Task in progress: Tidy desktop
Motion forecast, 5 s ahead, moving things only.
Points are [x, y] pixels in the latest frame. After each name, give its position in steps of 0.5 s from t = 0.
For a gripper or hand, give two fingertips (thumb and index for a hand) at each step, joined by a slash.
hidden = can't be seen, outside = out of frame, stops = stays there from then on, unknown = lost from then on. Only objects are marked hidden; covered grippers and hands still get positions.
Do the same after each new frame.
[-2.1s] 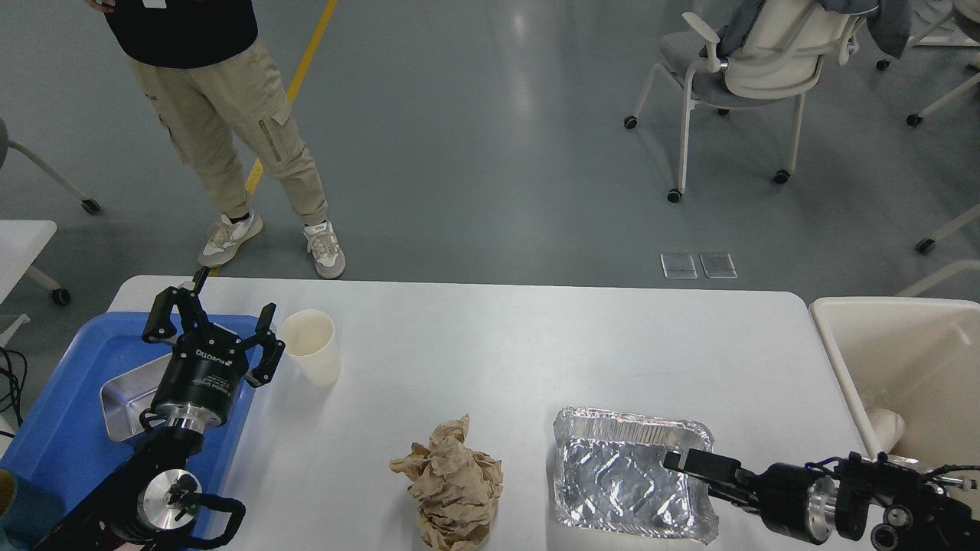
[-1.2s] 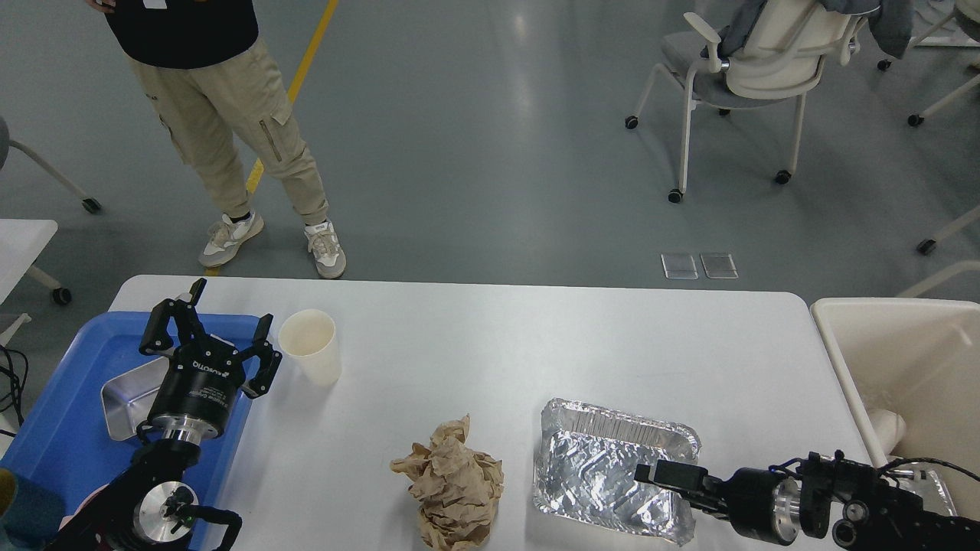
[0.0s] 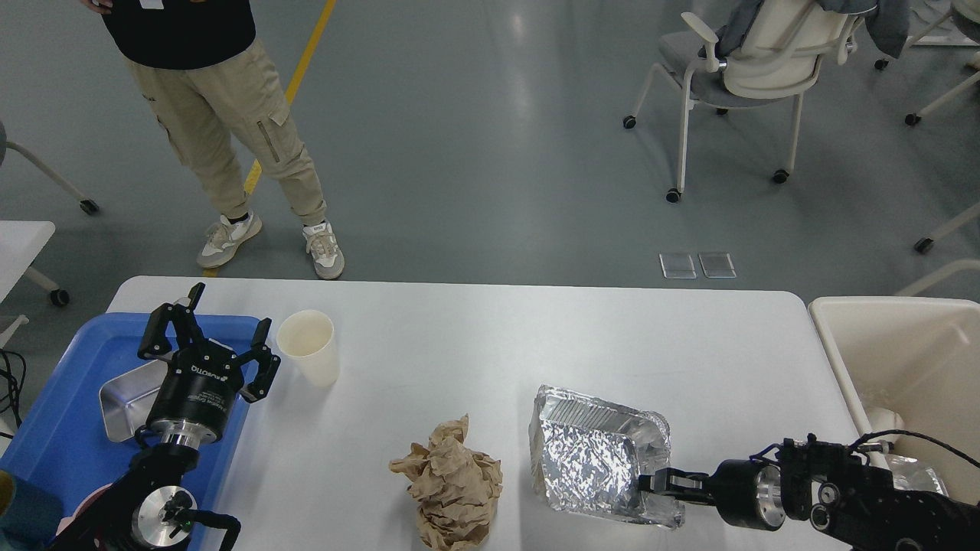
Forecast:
aluminium foil tray: [602, 456] [610, 403] [608, 347] [606, 303] [596, 307] [587, 310] [583, 309] [582, 308] [572, 305] stops
robot's left gripper: [207, 284]/[266, 317] [207, 284]/[266, 316] [208, 280]/[267, 313] [180, 268]/[237, 304] [164, 264]/[204, 314] [93, 286]/[89, 347] outside [20, 275]/outside [106, 279]/[39, 268] [260, 301]/[216, 263] [311, 338]/[276, 296]
robot's right gripper: [635, 480]/[635, 480] [686, 410]/[686, 410] [705, 347]/[705, 347] [648, 328]/[648, 328] [637, 336]/[637, 336] [629, 337]/[629, 337] [623, 335]/[623, 335] [623, 334]/[623, 334] [609, 333]/[609, 333] stops

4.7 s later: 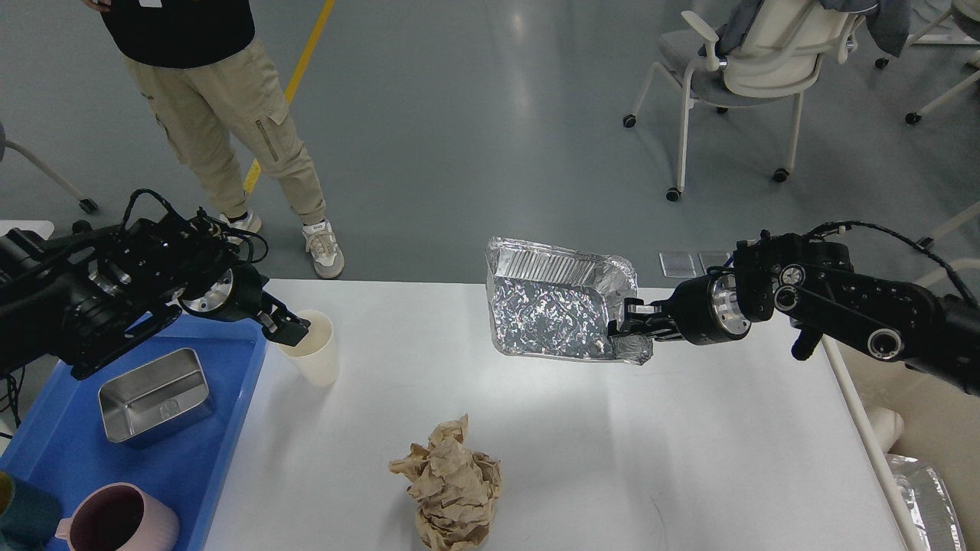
aluminium foil tray: [565, 300] [568, 308] [570, 312] [570, 314] [570, 318] [569, 325] [557, 326] stops
white paper cup: [311, 347] [311, 349] [296, 346] [286, 346] [266, 333] [246, 241] [376, 151] [493, 178] [575, 266] [587, 304] [573, 317]
robot's left gripper: [306, 320]/[267, 280] [305, 348]/[272, 307] [269, 331]/[269, 331] [253, 336]/[253, 336] [256, 336]/[256, 336] [191, 248]/[191, 248] [301, 158]/[301, 158] [490, 182]/[490, 182] [577, 273]/[576, 273] [557, 310]/[537, 280] [514, 253]/[468, 231]
robot's right gripper: [606, 328]/[606, 328] [608, 335]/[608, 335] [609, 340]/[609, 340] [609, 340]/[609, 340] [608, 344]/[608, 344] [610, 352]/[610, 352] [598, 351]/[598, 351] stops

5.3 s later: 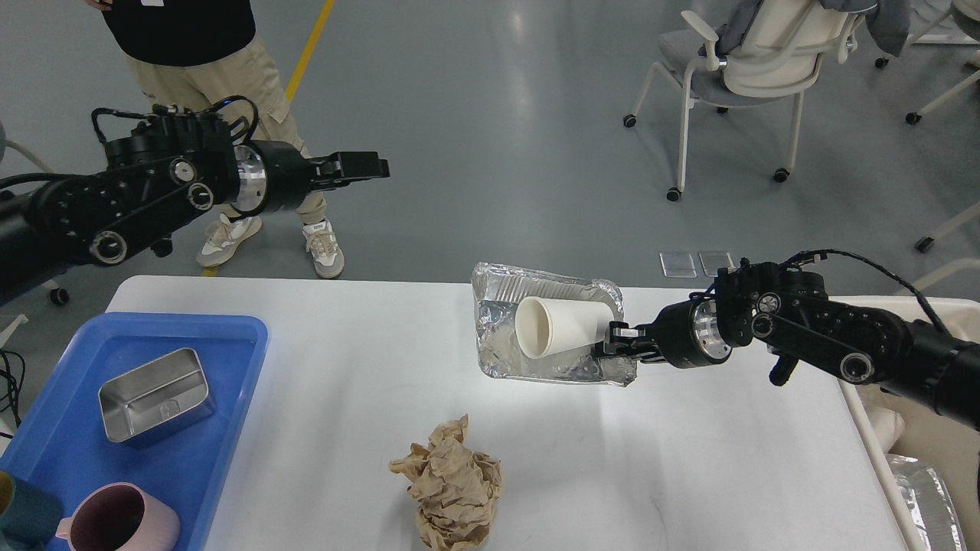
crumpled brown paper: [450, 485] [450, 485] [450, 485] [450, 485] [450, 485] [450, 485] [450, 485] [450, 488] [426, 485] [371, 460] [298, 418]
robot's left gripper: [392, 165]/[342, 176] [262, 246]/[222, 279] [146, 292]/[110, 339] [121, 340]/[86, 393] [238, 352]/[187, 343] [376, 407]/[346, 359] [438, 457]/[419, 399] [487, 480]/[470, 420] [467, 467]/[466, 463] [413, 448]/[413, 448] [291, 402]/[291, 402]

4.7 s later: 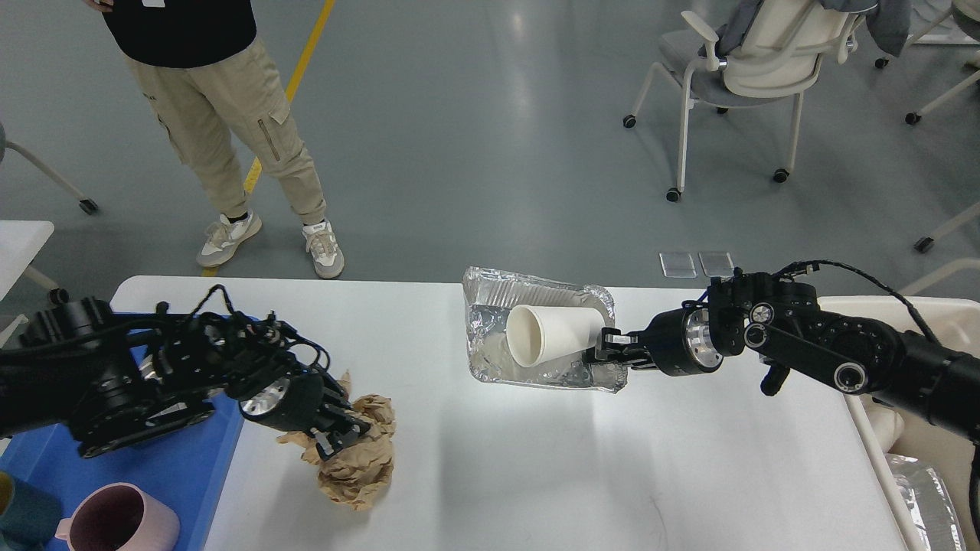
aluminium foil tray: [544, 329] [535, 336] [532, 338] [529, 334] [527, 328] [525, 324] [523, 325] [521, 326] [543, 326] [571, 327] [622, 318]
white paper cup: [554, 334] [548, 339] [544, 342] [541, 339] [540, 330] [539, 324] [539, 324] [539, 324] [561, 326] [590, 327] [641, 320]
crumpled brown paper: [348, 447] [272, 402] [272, 300] [340, 175] [428, 227] [490, 283] [489, 294] [483, 301] [505, 296] [533, 295] [587, 278]
robot's left gripper: [379, 426]/[379, 426] [268, 380]/[268, 380] [259, 273]/[259, 273] [309, 122]/[308, 123] [458, 210]/[456, 208] [498, 244]/[492, 240] [511, 257]/[474, 234] [476, 229]/[433, 223] [312, 167]/[306, 212] [192, 218]/[242, 263] [232, 249]/[293, 281]
robot's right gripper: [584, 355]/[584, 355] [580, 360]/[580, 360] [574, 363]/[574, 363] [573, 360]/[573, 360] [565, 346]/[565, 346] [568, 342]/[568, 342] [567, 339]/[567, 339] [571, 340]/[571, 340] [592, 342]/[592, 342] [614, 345]/[614, 345] [662, 337]/[662, 337]

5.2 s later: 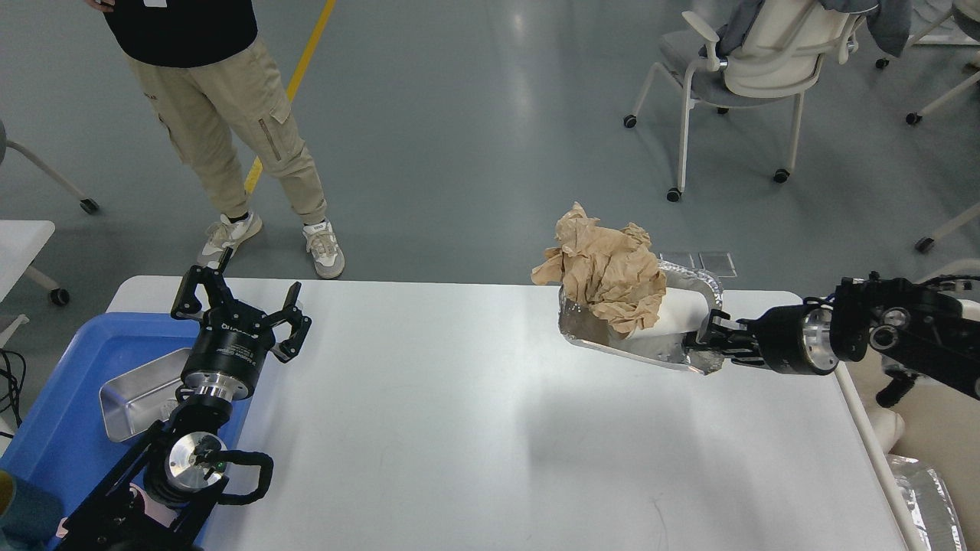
aluminium foil tray: [640, 314] [838, 361] [944, 403] [955, 429] hidden hidden hidden hidden hidden hidden hidden
white paper cup: [658, 317] [856, 364] [961, 406] [971, 433] hidden hidden hidden hidden hidden hidden hidden
crumpled brown paper: [606, 271] [815, 288] [946, 332] [955, 389] [936, 489] stops
hand on the left: [110, 0]/[112, 11] [113, 0]/[115, 11] [122, 0]/[125, 11] [144, 0]/[150, 10] [136, 0]/[143, 10] [92, 9]/[105, 33] [118, 81]/[132, 120] [208, 204]/[214, 225] [172, 269]/[167, 288] [187, 273]/[169, 293] [181, 317]/[168, 330]
hand on the right: outside outside outside outside [235, 0]/[206, 2] [201, 0]/[171, 6] [221, 1]/[200, 9] [279, 10]/[278, 40] [287, 37]/[289, 70] [300, 60]/[302, 94] [396, 70]/[391, 107]
robot's left gripper: [236, 250]/[296, 282] [240, 261]/[300, 293] [243, 271]/[302, 302] [242, 274]/[301, 306] [239, 277]/[298, 309] [237, 279]/[297, 310] [235, 291]/[294, 322] [228, 301]/[288, 331] [227, 309]/[287, 339] [235, 310]/[294, 340] [244, 313]/[303, 343]
robot's right gripper: [699, 344]/[699, 344] [865, 406]/[865, 406] [977, 463]/[977, 463] outside [952, 439]/[971, 503] [934, 325]/[940, 385] [855, 169]/[817, 228] [748, 206]/[691, 257] [681, 295]/[623, 332] [694, 293]/[640, 329] [733, 277]/[679, 309]

